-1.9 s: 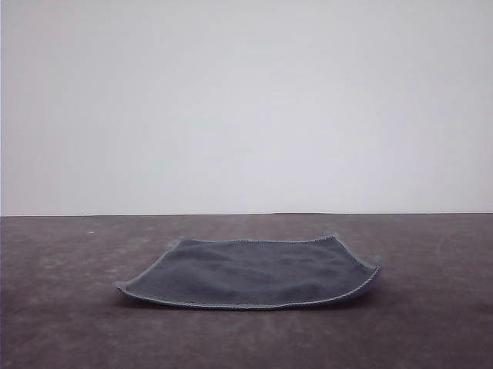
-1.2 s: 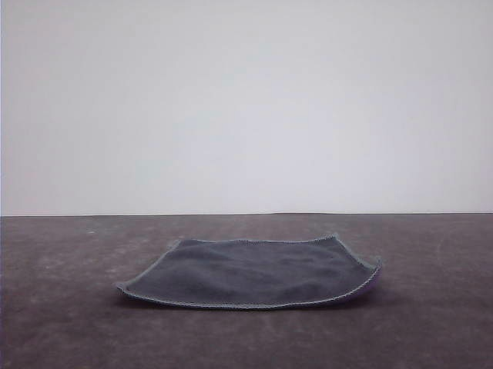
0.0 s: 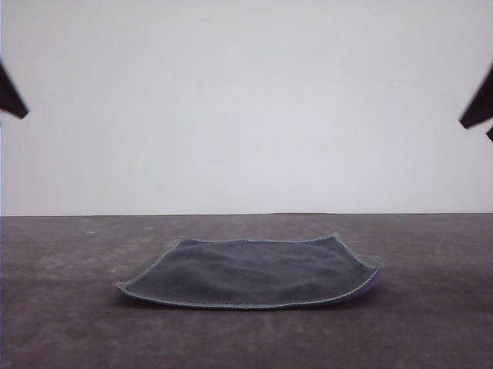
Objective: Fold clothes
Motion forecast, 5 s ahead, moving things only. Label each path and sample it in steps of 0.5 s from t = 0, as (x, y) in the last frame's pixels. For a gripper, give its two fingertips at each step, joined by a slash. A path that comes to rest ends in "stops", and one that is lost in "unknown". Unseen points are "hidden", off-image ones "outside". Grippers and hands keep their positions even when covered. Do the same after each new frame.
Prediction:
grey and purple cloth: (253, 274) (253, 274) (253, 274) (253, 274) (253, 274) (253, 274) (253, 274) (253, 273) (254, 272) (255, 270) (256, 262)
robot's left gripper: outside/(32, 108) (27, 160)/(69, 131) (114, 212)/(146, 179) (152, 258)/(181, 229) (192, 246)/(214, 219) (192, 244)/(214, 218) (192, 244)/(214, 219) (195, 238)/(201, 231) (192, 238)/(192, 238) (186, 238)/(186, 238) (184, 219)/(184, 218)
robot's right gripper: (457, 115)/outside (436, 149)/(478, 177) (380, 184)/(414, 216) (355, 200)/(385, 228) (337, 213)/(363, 237) (326, 220)/(348, 245) (312, 218)/(330, 240) (323, 235)/(330, 241) (329, 239)/(329, 240) (333, 236)/(333, 236) (325, 214)/(325, 214)

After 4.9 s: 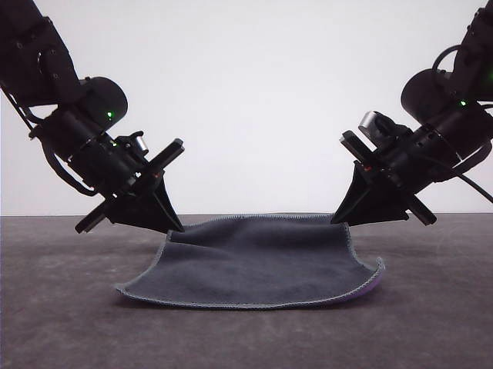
grey and purple cloth: (256, 263) (256, 256) (256, 258) (253, 271) (251, 278) (251, 278) (248, 277) (234, 273) (221, 269) (208, 266) (199, 268)
robot's left gripper: (183, 233)/(183, 233) (170, 221)/(170, 221) (162, 216)/(163, 215) (121, 207)/(153, 184) (25, 125)/(60, 106) outside/(4, 116) outside/(0, 115) stops
robot's right gripper: (331, 224)/(331, 225) (329, 215)/(329, 215) (353, 217)/(353, 217) (379, 172)/(395, 188) (422, 175)/(444, 197) (399, 239)/(423, 260) (374, 276)/(396, 298) (368, 286)/(368, 286) (306, 242)/(306, 242) (191, 229)/(191, 229) (134, 235)/(152, 254)

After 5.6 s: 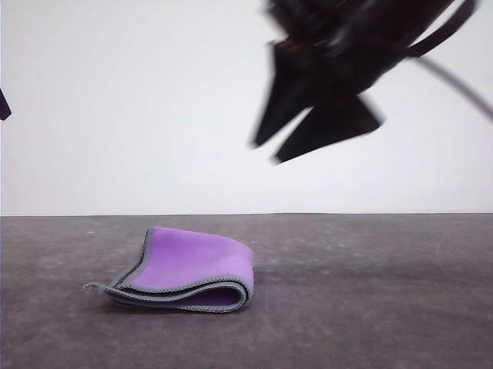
robot's right gripper: (271, 139)/(284, 149) (389, 106)/(401, 113) (418, 135)/(421, 137) (419, 135)/(419, 135) (419, 135)/(419, 135) (419, 135)/(419, 135) (419, 135)/(419, 135) (419, 135)/(419, 135) (432, 114)/(433, 115) outside outside

